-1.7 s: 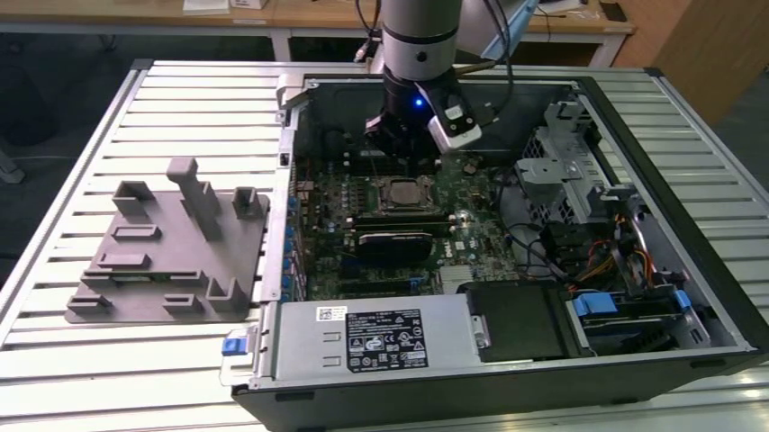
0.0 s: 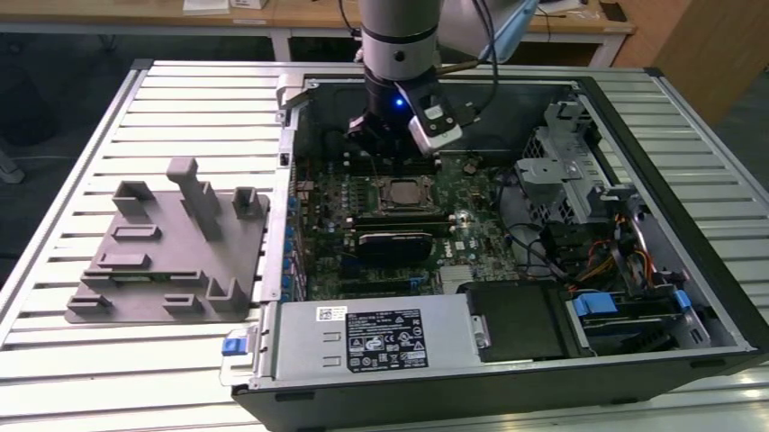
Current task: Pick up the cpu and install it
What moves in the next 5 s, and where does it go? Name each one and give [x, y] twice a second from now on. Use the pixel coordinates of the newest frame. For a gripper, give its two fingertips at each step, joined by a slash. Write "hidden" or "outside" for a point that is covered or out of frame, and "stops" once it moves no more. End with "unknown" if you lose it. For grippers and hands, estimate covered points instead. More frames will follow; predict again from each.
gripper: [396, 178]/[395, 178] [388, 178]/[388, 178] [382, 178]/[381, 178] [375, 178]/[374, 178] [371, 177]/[370, 177] [368, 172]/[367, 172] [364, 169]/[364, 169] [361, 162]/[361, 162] [360, 156]/[360, 156] stops

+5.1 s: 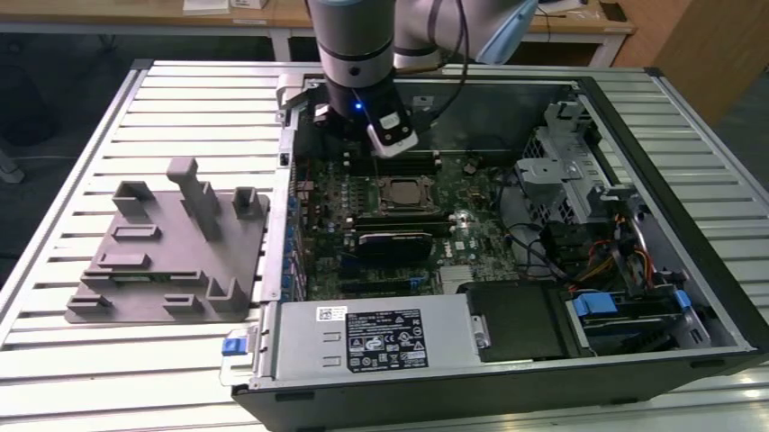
metal CPU socket lever: [375, 164] [383, 166] [391, 168] [398, 169] stops
gripper: [366, 155]/[366, 155] [374, 155]/[374, 155] [384, 155]/[383, 155] [394, 155]/[394, 155] [405, 155]/[405, 155] [416, 155]/[416, 155] [426, 155]/[426, 155] [434, 155]/[434, 155] [435, 156]/[434, 156] [429, 160]/[428, 160] [422, 165]/[422, 165]

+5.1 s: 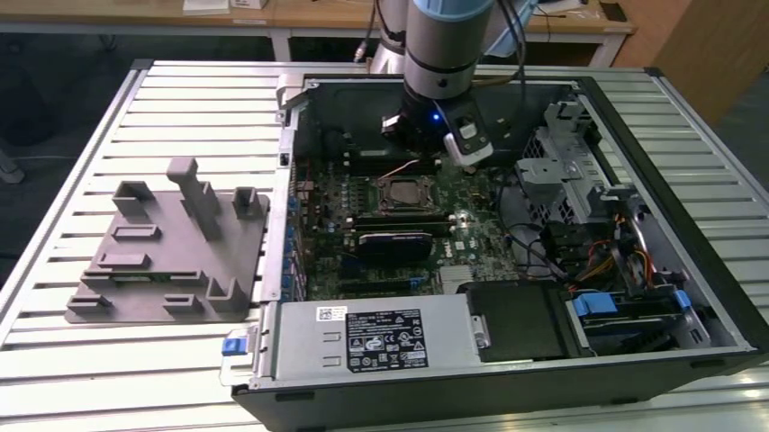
gripper: [421, 166]/[421, 166] [418, 168]/[418, 168] [415, 168]/[415, 168] [414, 170]/[414, 170] [413, 171]/[413, 171] [412, 169]/[412, 169] stops

